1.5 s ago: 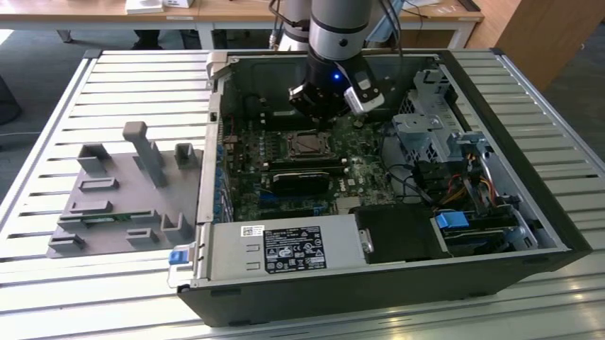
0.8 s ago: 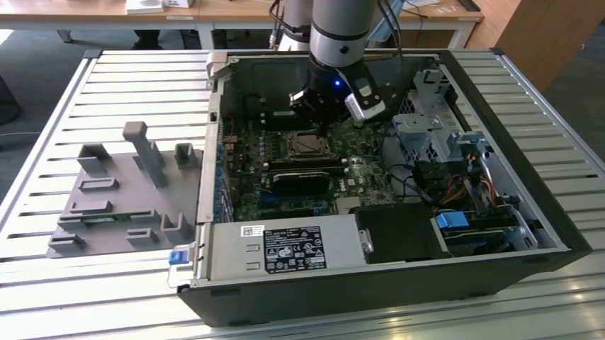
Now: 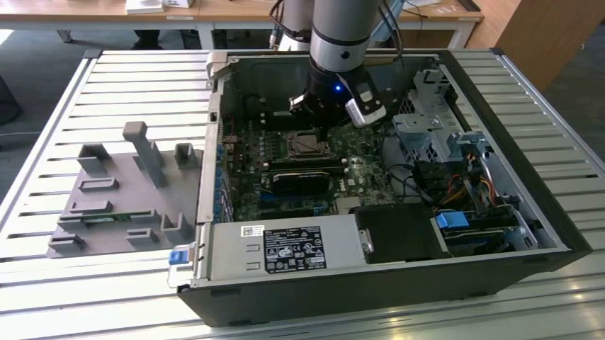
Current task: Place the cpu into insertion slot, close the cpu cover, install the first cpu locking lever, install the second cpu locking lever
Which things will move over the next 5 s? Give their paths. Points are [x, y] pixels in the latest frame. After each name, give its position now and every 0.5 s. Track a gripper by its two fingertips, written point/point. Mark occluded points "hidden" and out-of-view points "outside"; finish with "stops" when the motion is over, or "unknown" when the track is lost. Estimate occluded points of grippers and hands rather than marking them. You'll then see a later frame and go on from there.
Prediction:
gripper: [322, 150]/[321, 150] [322, 151]/[321, 151] [322, 154]/[321, 154] [322, 157]/[321, 157] [322, 158]/[321, 158] [318, 159]/[317, 159] [310, 160]/[309, 160] [306, 160]/[305, 160] [306, 160]/[305, 160] [304, 162]/[302, 162] [299, 162]/[298, 162]

